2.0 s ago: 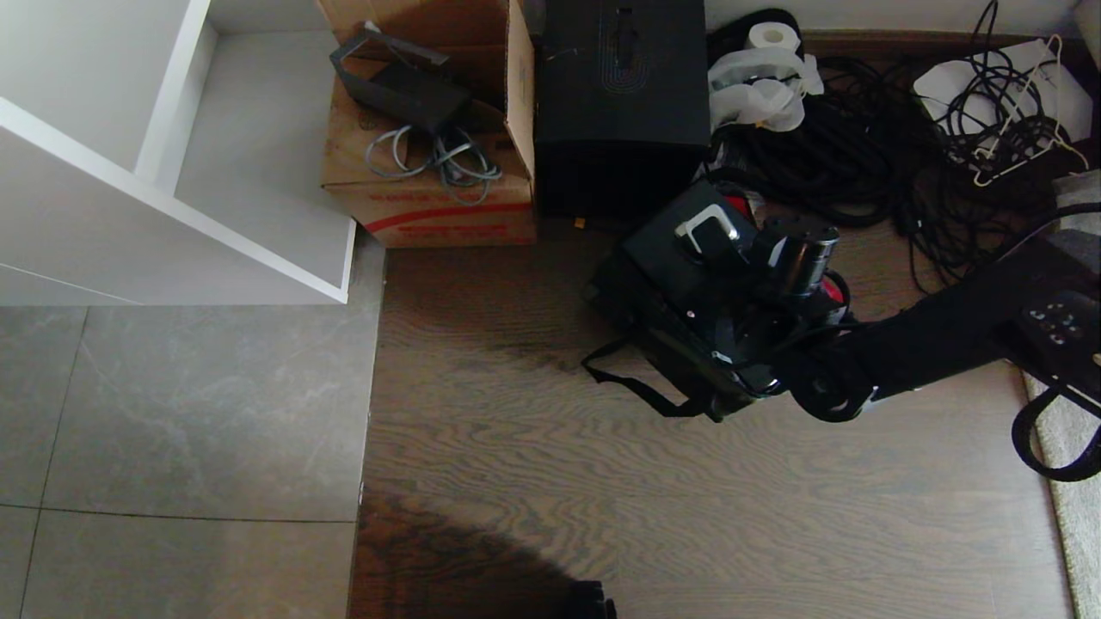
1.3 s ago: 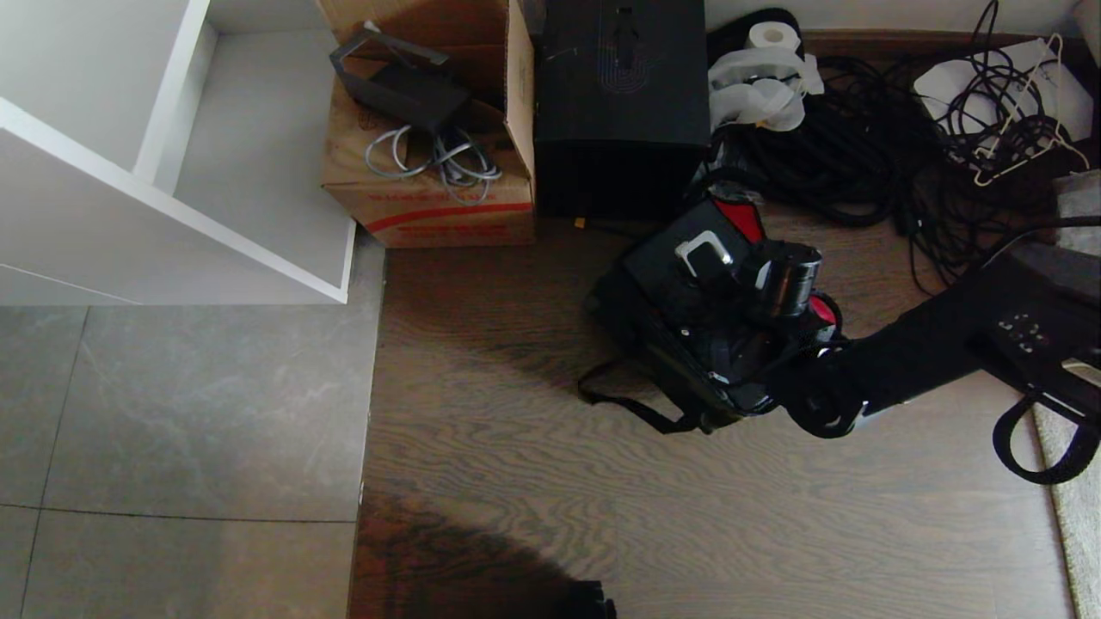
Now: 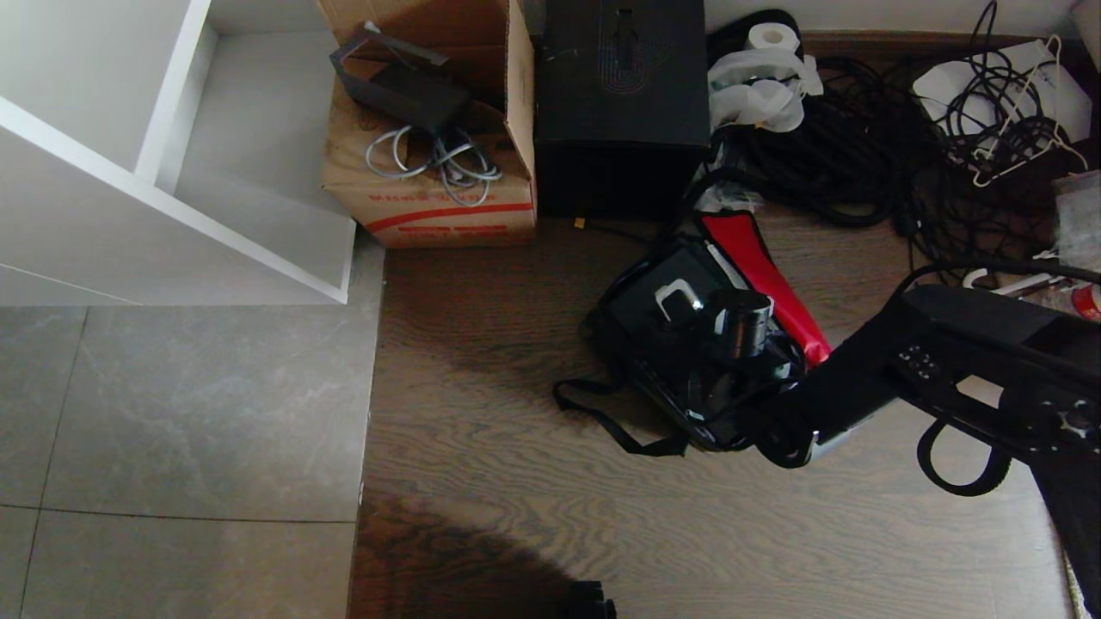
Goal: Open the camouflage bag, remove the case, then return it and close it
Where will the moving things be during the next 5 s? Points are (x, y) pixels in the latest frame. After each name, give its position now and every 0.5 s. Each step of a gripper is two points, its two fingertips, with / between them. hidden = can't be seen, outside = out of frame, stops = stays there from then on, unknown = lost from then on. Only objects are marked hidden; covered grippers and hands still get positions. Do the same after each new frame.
camouflage bag with red-lined lid: (698, 337) (694, 341) (693, 342) (685, 358) (685, 353) (685, 342) (691, 331) (697, 320) stops
black case with handle: (688, 344) (684, 350) (683, 351) (678, 363) (680, 355) (687, 340) (694, 326) (703, 311) (712, 293) stops
robot's right gripper: (720, 299)/(727, 295) (712, 309)/(719, 305) (708, 313)/(715, 309) (699, 326)/(706, 322) (697, 324)/(705, 319) (709, 288)/(719, 283) (723, 260)/(733, 254) (731, 236)/(742, 230) (740, 208)/(752, 202) stops

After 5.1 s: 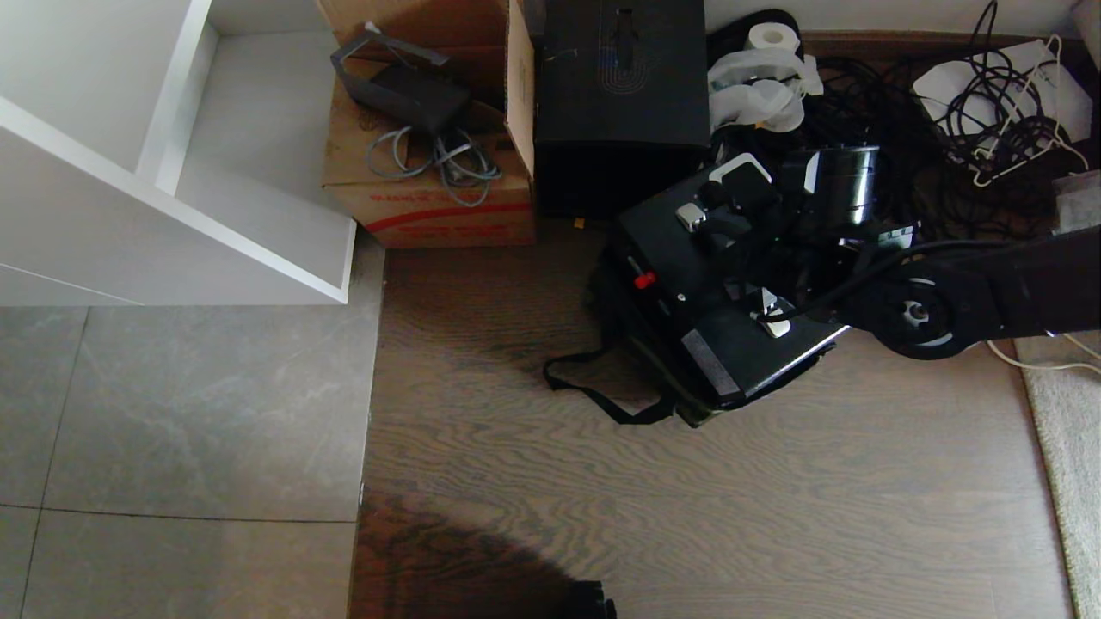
black case with handle: (710, 296) (711, 293) (714, 291) (723, 282) (741, 275) (768, 267) (769, 274) (745, 292) stops
robot's right gripper: (742, 213)/(754, 207) (745, 207)/(757, 200) (749, 205)/(761, 198) (757, 192)/(769, 185) (779, 179)/(792, 171) (816, 173)/(829, 165) (870, 156)/(877, 152) (950, 159)/(952, 158) (882, 238)/(884, 237) (816, 267)/(817, 266) (798, 257)/(800, 257)

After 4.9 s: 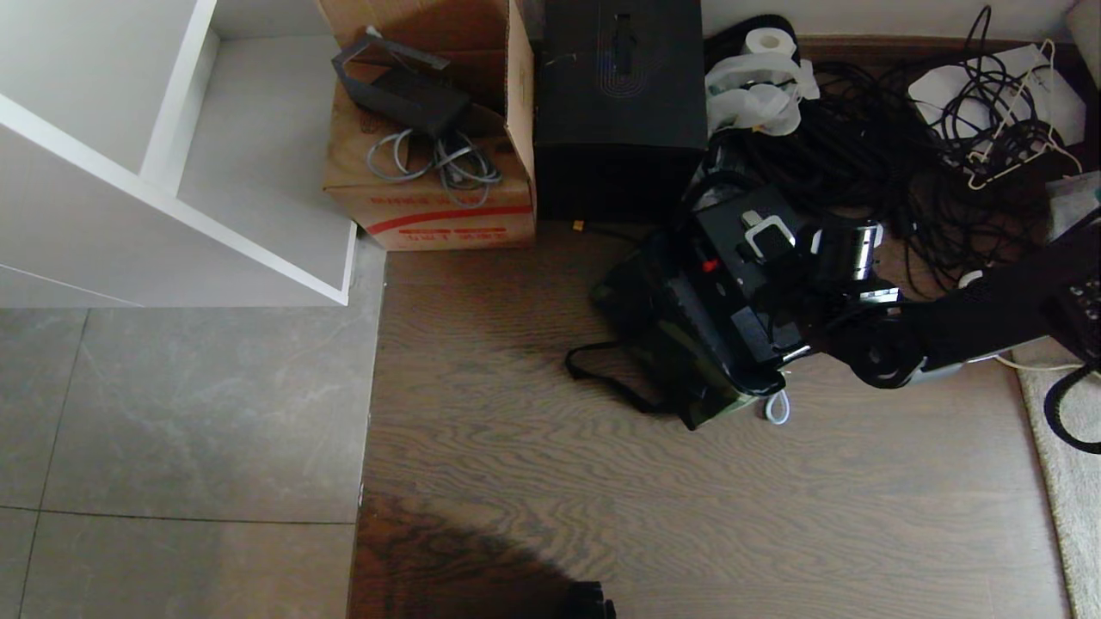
black case with handle: (745, 292) (745, 292) (745, 292) (745, 292) (745, 292) (751, 290) (748, 292) (749, 292) (763, 285) (798, 259) (844, 259)
robot's right gripper: (801, 260)/(802, 260) (791, 260)/(792, 259) (771, 260)/(807, 241) (775, 257)/(832, 229) (777, 254)/(839, 226) (796, 249)/(857, 224) (813, 254)/(829, 248) (815, 250)/(821, 247) (833, 225)/(840, 222) (889, 183)/(898, 179) (951, 179)/(961, 175)

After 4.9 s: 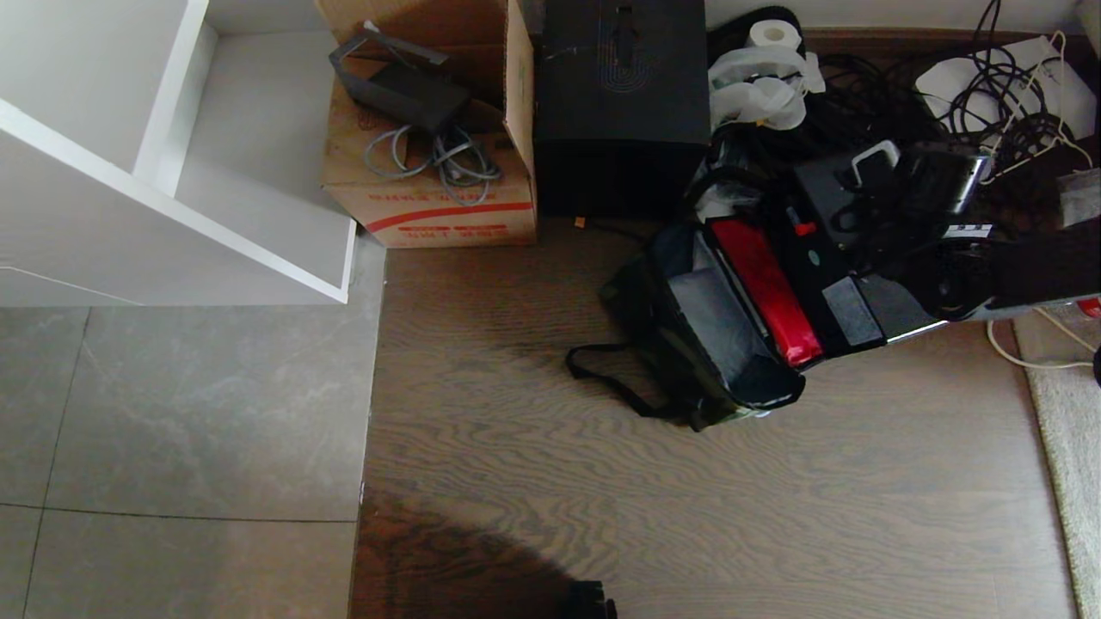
black case with handle: (841, 256) (864, 274) (908, 304) (895, 311) stops
robot's right gripper: (946, 178)/(956, 174) (972, 203)/(982, 200) (1006, 243)/(1015, 240) (981, 274)/(989, 271) (929, 316)/(964, 301) (870, 330)/(916, 307) (763, 355)/(813, 331) (724, 346)/(772, 322) (704, 388)/(741, 364) (676, 391)/(713, 370) (672, 351)/(710, 333)

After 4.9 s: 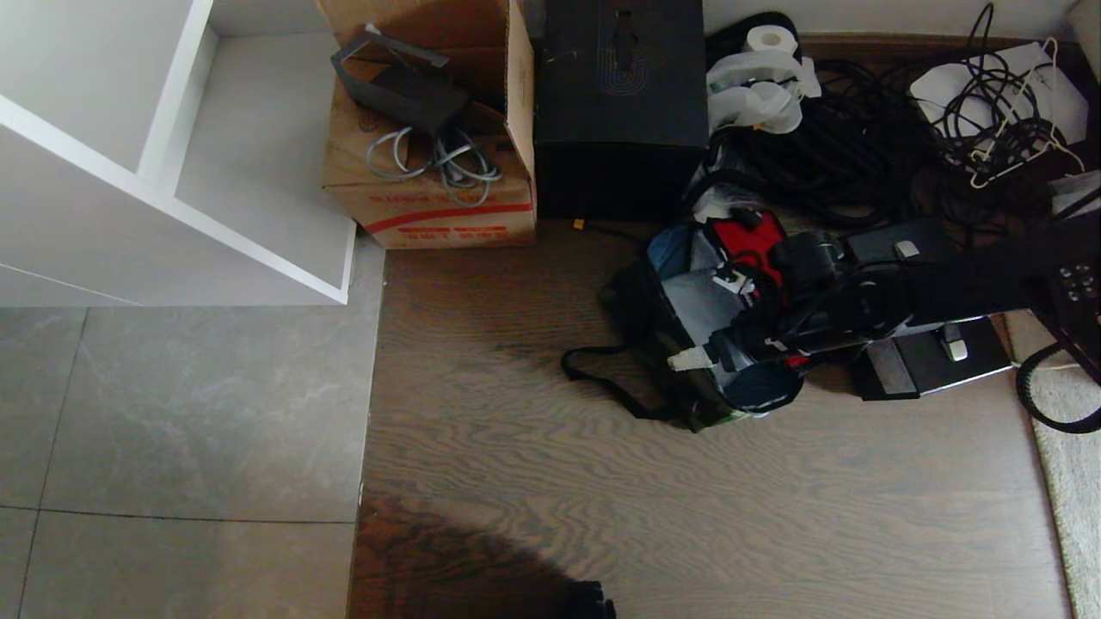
camouflage bag with red-lined lid: (712, 320) (712, 320) (702, 328) (668, 360) (652, 376) stops
robot's right gripper: (670, 354)/(709, 337) (670, 369)/(701, 355) (671, 378)/(674, 377) (633, 407)/(635, 406) (626, 409)/(629, 408) (629, 414)/(639, 409) (621, 443)/(654, 418) (639, 451)/(675, 419) (707, 429)/(752, 391) (828, 430)/(853, 369) (834, 433)/(854, 370)

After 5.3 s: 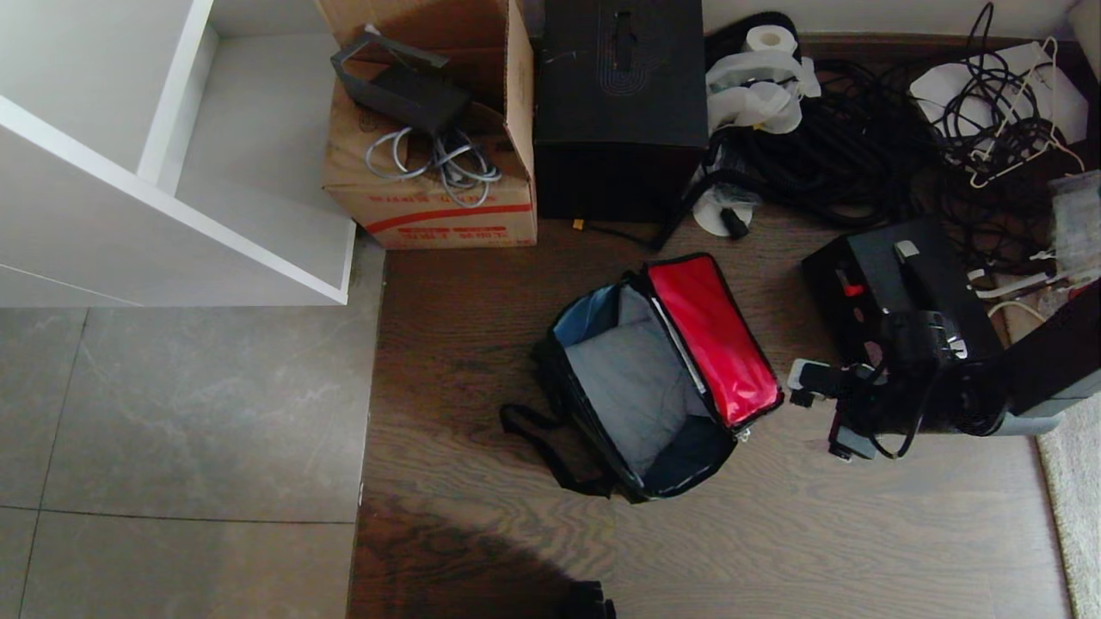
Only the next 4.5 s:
camouflage bag with red-lined lid: (650, 378) (650, 378) (650, 378) (650, 378) (647, 378) (647, 378) (647, 378) (645, 376) (639, 368) (638, 359)
robot's right gripper: (811, 430)/(832, 368) (775, 438)/(796, 377) (770, 437)/(785, 374) (745, 416)/(769, 359) (727, 397)/(758, 344) (748, 401)/(771, 343) (753, 432)/(766, 371) (723, 435)/(740, 377) (714, 406)/(735, 351) (720, 389)/(745, 335)

